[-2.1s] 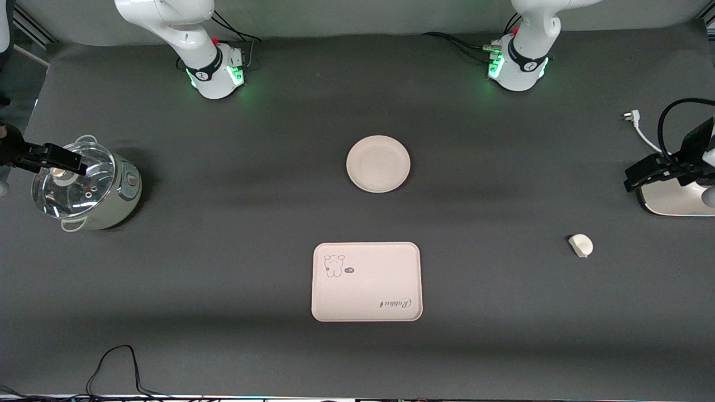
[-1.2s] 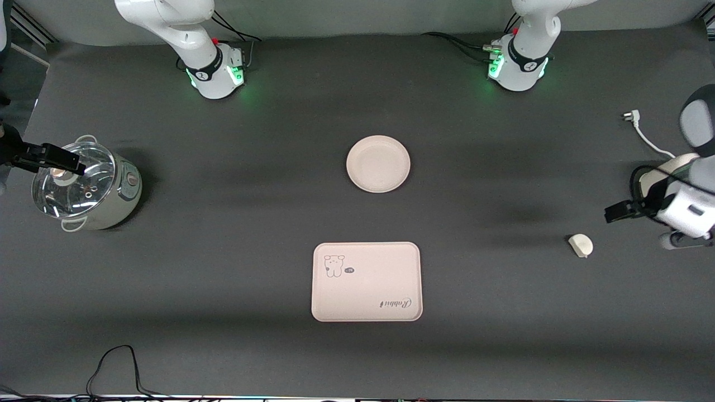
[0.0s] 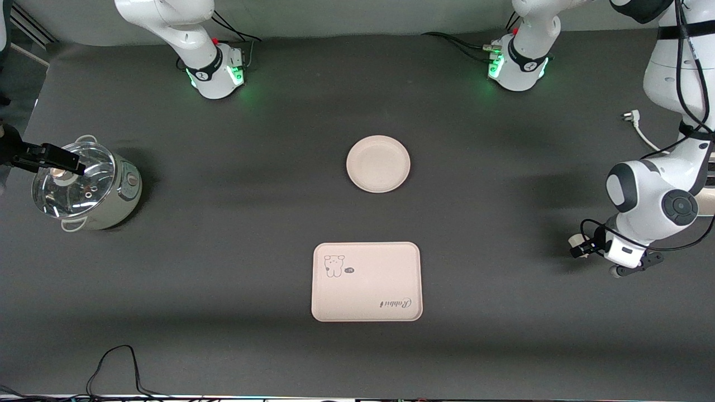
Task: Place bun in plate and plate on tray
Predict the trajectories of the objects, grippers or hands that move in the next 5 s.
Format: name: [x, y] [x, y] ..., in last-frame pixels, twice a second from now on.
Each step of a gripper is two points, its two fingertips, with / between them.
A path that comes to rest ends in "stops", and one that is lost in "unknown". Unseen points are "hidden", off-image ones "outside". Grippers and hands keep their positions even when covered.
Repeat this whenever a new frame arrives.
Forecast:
small white bun: [580, 245] [580, 241] [571, 225] hidden hidden hidden hidden hidden hidden hidden hidden
robot's left gripper: [574, 254]/[595, 246] [579, 249]/[585, 247] [577, 233]/[582, 233] [496, 183]/[501, 184] [419, 177]/[424, 177] [399, 172]/[403, 171] [380, 171]/[384, 170] [369, 175]/[394, 173] [367, 181]/[395, 178] [401, 197]/[434, 192] [531, 194]/[574, 187]
robot's right gripper: [40, 168]/[82, 171] [40, 168]/[82, 171] [40, 168]/[82, 171] [41, 168]/[83, 171] [43, 168]/[85, 171] [43, 168]/[85, 171] [43, 168]/[85, 171] [43, 168]/[85, 171] [50, 162]/[91, 164] [69, 158]/[110, 157] [161, 143]/[202, 142]

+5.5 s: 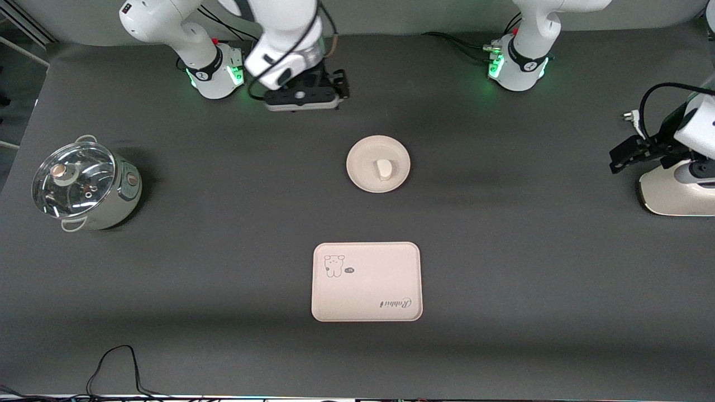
small white bun: [384, 169] [384, 169] [384, 169] [384, 169] [384, 169] [384, 169] [384, 169] [385, 170] [387, 171] [386, 164] [385, 187]
round cream plate: [378, 163] [378, 163] [378, 163] [378, 163] [378, 163] [378, 163] [378, 163] [378, 164] [380, 165] [379, 158] [378, 180]
robot's left gripper: [613, 171]/[661, 166] [607, 152]/[655, 149] [607, 154]/[656, 152] [604, 157]/[653, 156] [603, 158]/[652, 157] [602, 159]/[650, 158] [601, 160]/[649, 159] [600, 160]/[648, 159] [599, 161]/[646, 160] [598, 162]/[645, 161] [603, 166]/[651, 165]
robot's right gripper: [294, 109]/[334, 107] [317, 119]/[355, 115] [326, 153]/[357, 149] [326, 167]/[354, 165] [333, 165]/[359, 165] [337, 164]/[362, 163] [342, 166]/[354, 166] [347, 166]/[351, 166] [348, 163]/[349, 163] [346, 160]/[347, 160] [336, 169]/[337, 168]

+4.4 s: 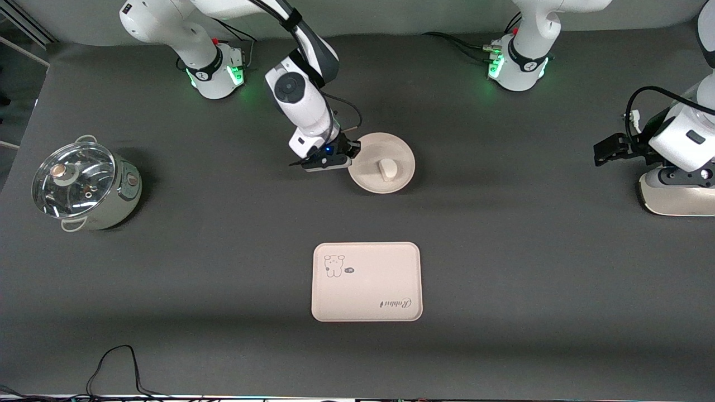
small white bun: [388, 169] [384, 171] [386, 226] [378, 279] [374, 287] stops
round cream plate: [381, 163] [377, 164] [378, 218] [372, 270] [368, 278] stops
robot's left gripper: [598, 162]/[646, 161] [600, 166]/[648, 165] [619, 178]/[666, 174] [617, 176]/[663, 173] [614, 179]/[660, 177] [608, 184]/[654, 183] [608, 187]/[654, 186] [606, 200]/[652, 199] [602, 223]/[648, 223] stops
robot's right gripper: [348, 163]/[350, 163] [337, 157]/[338, 157] [340, 221]/[341, 221] [334, 271]/[335, 271] [334, 275]/[335, 276] [327, 278]/[344, 279] [283, 251]/[316, 251] [121, 180]/[163, 175] [52, 171]/[97, 167] [46, 175]/[89, 173] [47, 175]/[91, 173]

